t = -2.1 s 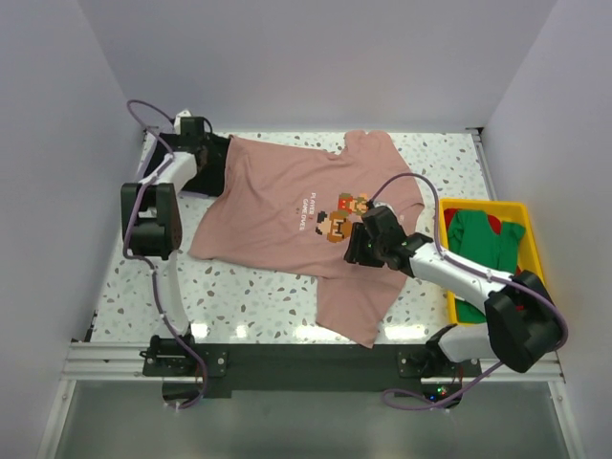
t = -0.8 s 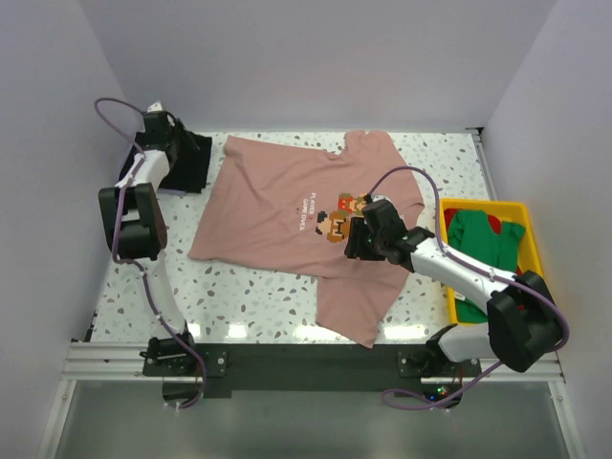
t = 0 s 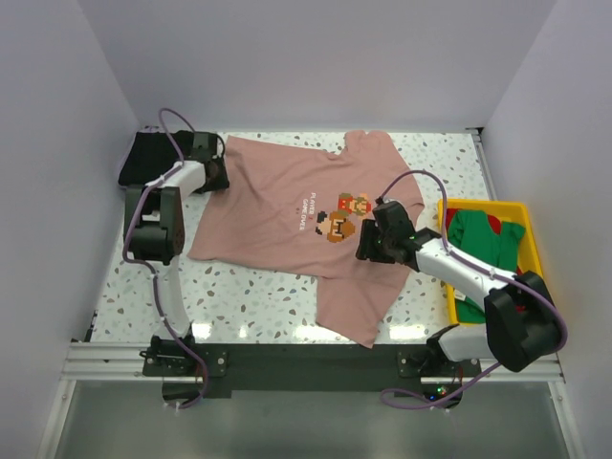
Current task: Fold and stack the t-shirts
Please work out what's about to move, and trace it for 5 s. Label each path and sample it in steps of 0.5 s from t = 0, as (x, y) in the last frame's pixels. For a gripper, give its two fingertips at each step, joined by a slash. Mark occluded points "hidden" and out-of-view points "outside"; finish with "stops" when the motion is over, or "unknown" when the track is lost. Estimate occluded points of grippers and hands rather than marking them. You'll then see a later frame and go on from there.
robot's left gripper: (217, 189)/(225, 187) (217, 189)/(223, 188) (220, 188)/(220, 188) (214, 192)/(221, 191) (218, 192)/(218, 192) (210, 187)/(210, 187) (208, 192)/(209, 192) (189, 202)/(200, 196) (182, 263)/(194, 253) (192, 262)/(195, 257) (184, 263)/(184, 263)
robot's right gripper: (357, 254)/(372, 256) (360, 256)/(374, 258) (364, 257)/(378, 260) (364, 257)/(378, 260) (366, 258)/(380, 261) (369, 261)/(384, 264) (372, 262)/(387, 265) (372, 263)/(389, 267) (371, 268)/(388, 272) (374, 270)/(391, 275) (378, 275)/(396, 282)

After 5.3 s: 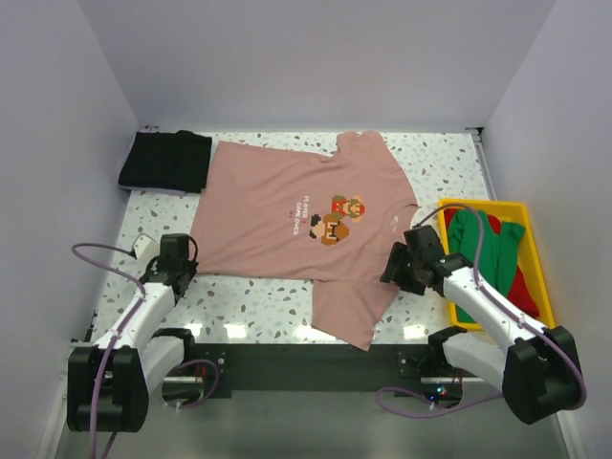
pink printed t-shirt: (310, 224) (310, 224) (310, 224) (311, 226) (309, 220) (308, 212) (308, 207) stops
robot's left gripper: (185, 271)/(185, 271) (188, 268)/(188, 268) (186, 264)/(186, 264) (181, 255)/(181, 255) (194, 231)/(194, 231) (195, 214)/(195, 214) (194, 213)/(194, 213) (197, 205)/(197, 205) (201, 204)/(206, 200) (191, 202)/(205, 188) (193, 217)/(207, 203)
robot's right gripper: (382, 279)/(400, 287) (387, 289)/(397, 294) (396, 283)/(396, 283) (403, 288)/(403, 289) (391, 255)/(391, 255) (390, 235)/(390, 235) (394, 228)/(394, 228) (398, 224)/(398, 224) (394, 218)/(402, 223) (385, 239)/(402, 246) (373, 274)/(387, 278)

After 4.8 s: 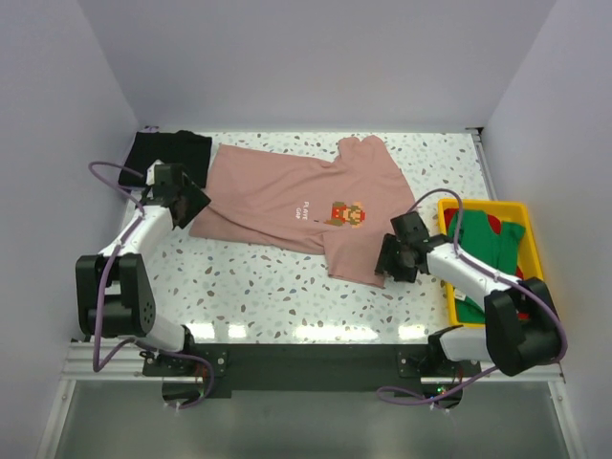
robot's left gripper: (193, 217)/(207, 202) (194, 216)/(208, 202) (200, 221)/(213, 208) (201, 201)/(213, 190) (205, 202)/(211, 196) (208, 198)/(208, 198) (201, 194)/(201, 194) (200, 195)/(200, 195) (205, 195)/(207, 192) (197, 196)/(209, 184) (185, 227)/(196, 215)
robot's right gripper: (376, 272)/(393, 278) (373, 267)/(373, 267) (353, 193)/(353, 193) (355, 186)/(355, 186) (354, 186)/(354, 186) (370, 186)/(370, 186) (380, 181)/(380, 181) (390, 183)/(390, 183) (384, 171)/(387, 173) (380, 189)/(392, 196) (393, 234)/(406, 241)

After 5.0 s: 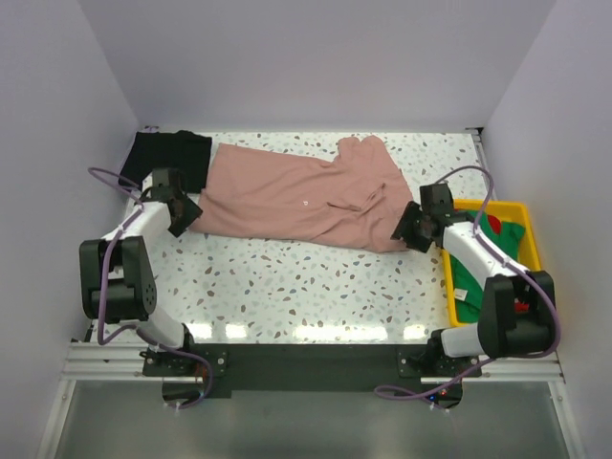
pink printed t-shirt: (310, 196) (310, 196) (310, 196) (308, 199) (308, 193) (308, 188) (309, 171) (311, 141) (308, 144) (313, 200) (313, 220)
robot's left gripper: (185, 229)/(197, 217) (191, 236)/(201, 225) (197, 227)/(197, 227) (189, 229)/(189, 229) (181, 244)/(181, 244) (170, 176)/(170, 176) (162, 126)/(162, 126) (185, 77)/(185, 77) (189, 118)/(189, 118) (201, 233)/(201, 233) (183, 247)/(183, 247)
robot's right gripper: (393, 237)/(406, 244) (392, 240)/(408, 249) (397, 248)/(399, 249) (411, 238)/(412, 238) (421, 257)/(421, 257) (434, 211)/(434, 212) (455, 165)/(456, 166) (428, 102)/(429, 102) (424, 145)/(424, 145) (407, 257)/(407, 258) (414, 269)/(415, 269)

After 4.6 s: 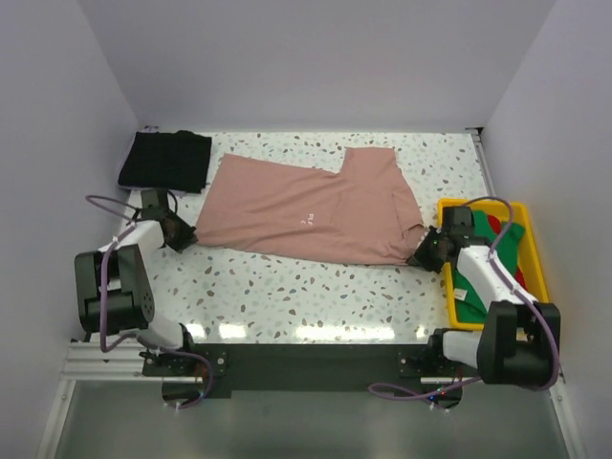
pink printed t-shirt: (313, 211) (313, 224) (313, 231) stops
robot's left gripper: (195, 240)/(195, 240) (181, 253)/(183, 251) (173, 230)/(186, 218) (202, 219)/(211, 214) (201, 226)/(210, 221) (203, 233)/(210, 229) (206, 230)/(206, 230) (203, 222)/(203, 222) (199, 214)/(199, 214) (203, 221)/(203, 221) (205, 220)/(205, 220)
robot's right gripper: (409, 262)/(409, 262) (413, 276)/(414, 277) (403, 245)/(423, 258) (367, 240)/(388, 246) (362, 245)/(383, 248) (361, 245)/(382, 248) (360, 247)/(381, 250) (361, 247)/(381, 250) (363, 250)/(385, 252) (380, 261)/(402, 266) (390, 267)/(403, 273)

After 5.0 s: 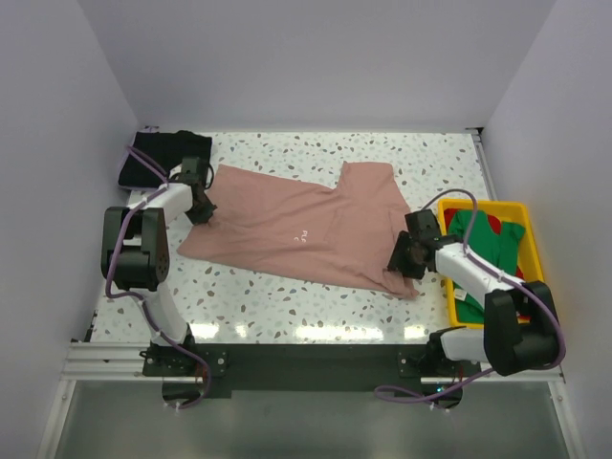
pink printed t-shirt: (309, 229) (309, 229) (309, 229) (309, 229) (309, 229) (309, 229) (309, 231) (311, 239) (313, 244) stops
robot's left gripper: (205, 220)/(205, 220) (205, 220)/(205, 220) (198, 219)/(198, 219) (198, 217)/(200, 216) (193, 209)/(200, 204) (210, 225)/(211, 225) (209, 241)/(209, 240) (203, 259)/(205, 257) (201, 206)/(211, 198) (212, 179)/(222, 174) (218, 188)/(225, 184)
robot's right gripper: (390, 268)/(402, 273) (403, 261)/(403, 261) (406, 262)/(406, 262) (401, 267)/(406, 269) (385, 252)/(398, 255) (341, 264)/(355, 263) (345, 272)/(359, 272) (354, 287)/(368, 287) (363, 224)/(382, 229) (361, 185)/(377, 191) (364, 180)/(379, 186)

